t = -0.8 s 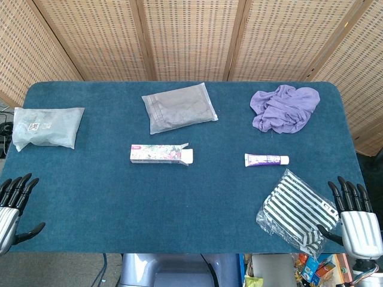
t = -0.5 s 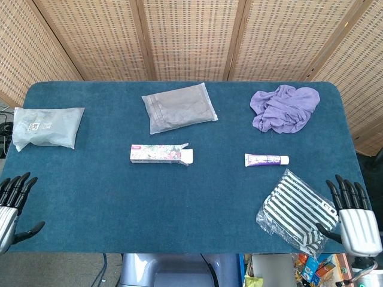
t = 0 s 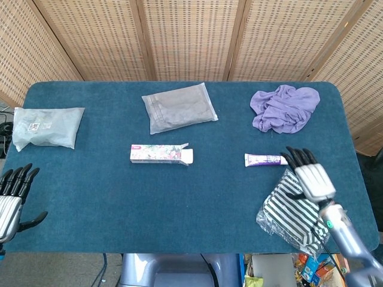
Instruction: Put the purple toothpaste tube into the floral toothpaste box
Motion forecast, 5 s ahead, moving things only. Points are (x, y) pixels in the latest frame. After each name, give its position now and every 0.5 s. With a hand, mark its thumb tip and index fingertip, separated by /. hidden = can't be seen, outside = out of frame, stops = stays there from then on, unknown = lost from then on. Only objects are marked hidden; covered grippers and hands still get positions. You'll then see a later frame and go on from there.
purple toothpaste tube: (267, 160) (267, 160) (267, 160) (266, 161) (266, 164) (268, 168) (278, 173) (281, 173) (276, 167) (263, 150) (248, 142)
floral toothpaste box: (161, 154) (161, 154) (161, 154) (161, 154) (161, 154) (161, 154) (161, 154) (162, 154) (166, 152) (173, 154) (170, 154)
left robot hand: (47, 212)/(39, 169) (46, 206)/(37, 162) (46, 203)/(37, 160) (46, 203)/(37, 159) (66, 189)/(66, 147) (96, 174)/(106, 135) (140, 169)/(154, 135) (150, 167)/(159, 142) (155, 164)/(160, 143) (163, 168)/(165, 145) (160, 169)/(161, 145)
right robot hand: (286, 194)/(281, 153) (270, 176)/(268, 150) (269, 169)/(268, 150) (270, 167)/(270, 153) (270, 170)/(272, 157) (273, 174)/(276, 161) (284, 179)/(286, 166) (286, 180)/(288, 167) (282, 173)/(284, 160) (271, 157)/(272, 142) (256, 149)/(257, 133)

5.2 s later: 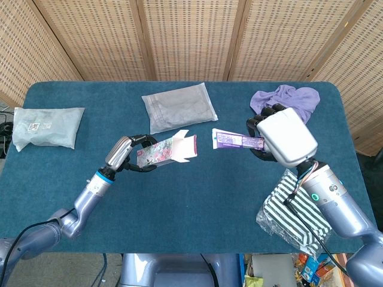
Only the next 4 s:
purple toothpaste tube: (242, 142) (231, 143) (221, 145) (209, 150) hidden hidden hidden hidden hidden
floral toothpaste box: (166, 151) (168, 149) (176, 149) (182, 152) (187, 154) (182, 157) (162, 159) (153, 163) (152, 167)
left robot hand: (156, 167)/(157, 143) (158, 164)/(159, 141) (166, 164)/(168, 141) (172, 167)/(175, 143) (178, 169)/(180, 145) (171, 170)/(175, 147) (150, 170)/(155, 148) (139, 171)/(146, 145) (140, 170)/(147, 138)
right robot hand: (251, 149)/(251, 132) (240, 150)/(239, 134) (229, 151)/(227, 135) (219, 156)/(214, 137) (216, 155)/(196, 122) (244, 147)/(220, 101) (281, 156)/(270, 111) (296, 179)/(292, 138) (300, 187)/(298, 144)

